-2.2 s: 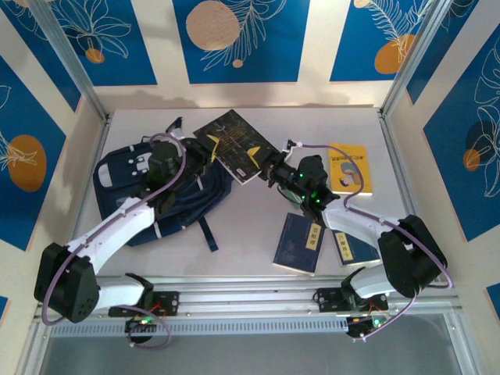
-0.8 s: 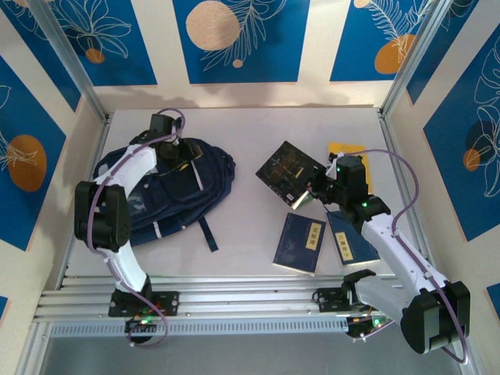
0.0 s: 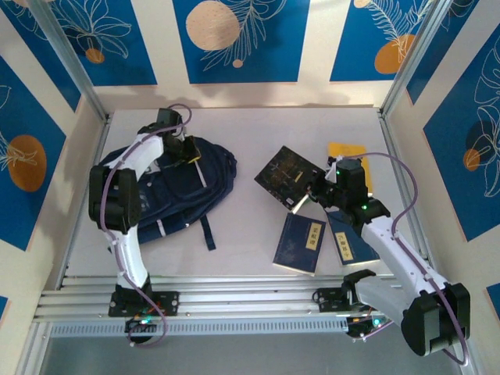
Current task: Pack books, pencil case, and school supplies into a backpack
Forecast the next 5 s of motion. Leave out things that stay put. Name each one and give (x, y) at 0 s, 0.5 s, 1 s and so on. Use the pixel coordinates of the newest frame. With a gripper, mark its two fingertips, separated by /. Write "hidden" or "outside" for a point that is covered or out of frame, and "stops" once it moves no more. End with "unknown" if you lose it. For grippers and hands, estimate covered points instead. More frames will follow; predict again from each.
navy blue backpack: (166, 190) (198, 175) (209, 171) (215, 173) (224, 173) (227, 173) (219, 169) (220, 169) (216, 169) (204, 171) (190, 174)
black book: (290, 179) (296, 189) (291, 188) (276, 180) (256, 176) (237, 165) hidden hidden hidden hidden hidden
robot's left gripper: (198, 157)/(198, 157) (225, 139)/(225, 139) (214, 138)/(214, 138) (211, 136)/(211, 136) (213, 132)/(213, 132) (215, 131)/(215, 131) (215, 129)/(215, 129) (206, 127)/(206, 127) (201, 130)/(201, 130) (194, 136)/(194, 136) (184, 137)/(184, 137)
robot's right gripper: (304, 174)/(306, 177) (307, 184)/(310, 186) (305, 182)/(308, 184) (291, 177)/(294, 178) (268, 168)/(270, 170) (245, 162)/(248, 164) (213, 164)/(220, 168) (209, 154)/(232, 164) (231, 159)/(251, 166) (212, 172)/(232, 175) (258, 191)/(287, 195)

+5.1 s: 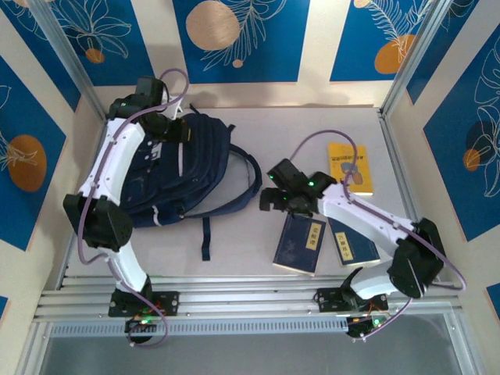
dark navy book with yellow label: (299, 244) (299, 244) (297, 244) (290, 244) (282, 244) (279, 244) (278, 244) (280, 243) (280, 243) (275, 230) (267, 208)
robot's left gripper: (184, 136)/(186, 136) (199, 150)/(212, 149) (249, 216)/(263, 217) (260, 231)/(273, 230) (265, 231)/(276, 229) (265, 231)/(276, 229) (265, 231)/(276, 229) (265, 231)/(276, 229) (265, 231)/(276, 229) (256, 214)/(268, 211) (246, 193)/(257, 189)
robot's right gripper: (272, 196)/(301, 201) (309, 219)/(332, 236) (303, 220)/(323, 237) (301, 221)/(316, 236) (291, 225)/(301, 234) (289, 225)/(299, 232) (282, 223)/(295, 232) (278, 219)/(291, 229) (286, 223)/(290, 227) (289, 213)/(290, 213) (282, 187)/(282, 188)

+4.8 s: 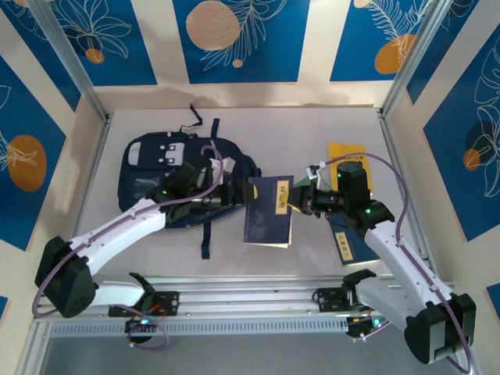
dark navy book with yellow label: (269, 211) (264, 204) (259, 191) (250, 167) (249, 160) (253, 164) (276, 170) (292, 178) (293, 185) (295, 192) (292, 194)
robot's left gripper: (243, 196)/(257, 192) (255, 193)/(259, 190) (250, 178)/(251, 177) (231, 151)/(231, 150) (236, 155)/(236, 153) (239, 157)/(240, 156) (233, 170)/(242, 158) (211, 155)/(225, 149) (216, 163)/(229, 159) (211, 169)/(224, 165) (223, 167)/(228, 165)
robot's right gripper: (284, 193)/(285, 194) (279, 184)/(280, 185) (288, 172)/(301, 187) (283, 177)/(286, 195) (271, 165)/(272, 182) (270, 157)/(270, 163) (288, 164)/(289, 166) (309, 184)/(310, 186) (315, 188)/(317, 189) (312, 188)/(313, 190) (307, 191)/(308, 192)

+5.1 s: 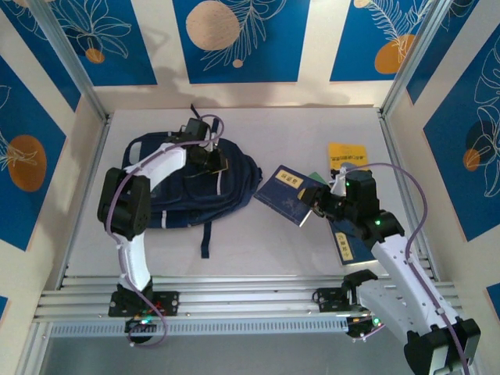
navy blue backpack: (187, 180) (191, 180) (206, 187) (220, 193) (219, 187) (215, 186) (192, 190) (171, 194) stops
dark navy book with yellow label: (291, 195) (295, 198) (264, 195) (233, 191) hidden hidden hidden hidden hidden hidden hidden
blue book with yellow label: (353, 237) (353, 237) (353, 237) (353, 237) (353, 237) (353, 237) (353, 237) (353, 237) (339, 235) (316, 234) (308, 234)
robot's left gripper: (225, 167)/(226, 167) (223, 158)/(223, 158) (211, 155)/(211, 155) (213, 156)/(213, 156) (209, 150)/(209, 150) (202, 148)/(202, 148) (190, 166)/(191, 166) (195, 167)/(209, 166) (198, 167)/(212, 166) (228, 178)/(242, 178) (265, 211)/(278, 210)
robot's right gripper: (306, 190)/(307, 192) (309, 193)/(311, 195) (288, 186)/(289, 187) (248, 186)/(250, 187) (203, 173)/(219, 185) (221, 171)/(243, 181) (294, 170)/(315, 186) (361, 198)/(375, 223) (354, 203)/(367, 227) (299, 197)/(317, 216) (337, 216)/(354, 237)

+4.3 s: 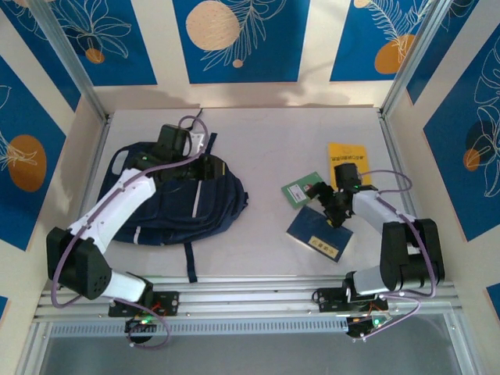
blue book with yellow label: (320, 234) (311, 234) (303, 234) (301, 234) (299, 235) (296, 233) (290, 225) (284, 217) (281, 214) (280, 215) (274, 193)
robot's left gripper: (209, 169)/(223, 169) (259, 201)/(272, 201) (272, 221)/(285, 220) (278, 221)/(290, 220) (278, 221)/(289, 220) (277, 221)/(289, 220) (273, 219)/(285, 219) (258, 179)/(270, 186) (266, 192)/(269, 203) (273, 207)/(273, 209) (272, 196)/(272, 196)
robot's right gripper: (316, 196)/(333, 217) (334, 198)/(352, 220) (323, 220)/(340, 239) (322, 218)/(335, 233) (326, 227)/(329, 230) (324, 233)/(329, 240) (328, 233)/(328, 233) (304, 196)/(304, 196) (286, 199)/(286, 199) (285, 198)/(285, 198) (300, 183)/(321, 184)

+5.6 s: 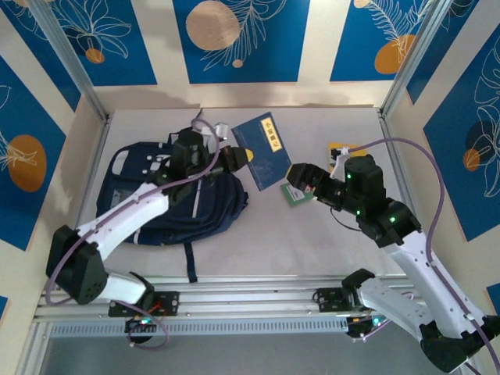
navy blue backpack: (169, 194) (169, 194) (169, 194) (169, 194) (169, 194) (169, 194) (169, 194) (169, 194) (175, 194) (205, 194) (216, 195)
blue book with yellow label: (262, 151) (251, 149) (240, 147) (229, 145) (254, 159) (280, 172) (288, 180) (292, 185) (292, 191) (280, 195) (255, 202)
robot's left gripper: (251, 153)/(251, 153) (227, 147)/(228, 146) (222, 151)/(223, 150) (221, 156)/(221, 155) (219, 169)/(223, 158) (180, 165)/(200, 157) (188, 174)/(203, 172) (203, 183)/(210, 182) (206, 177)/(206, 177) (210, 157)/(210, 157) (214, 156)/(214, 156)
robot's right gripper: (296, 163)/(316, 177) (268, 153)/(273, 176) (261, 141)/(259, 160) (261, 141)/(260, 146) (263, 144)/(263, 146) (306, 160)/(307, 161) (320, 176)/(321, 178) (320, 180)/(321, 182) (318, 182)/(319, 184) (305, 184)/(306, 185) (277, 188)/(278, 189)

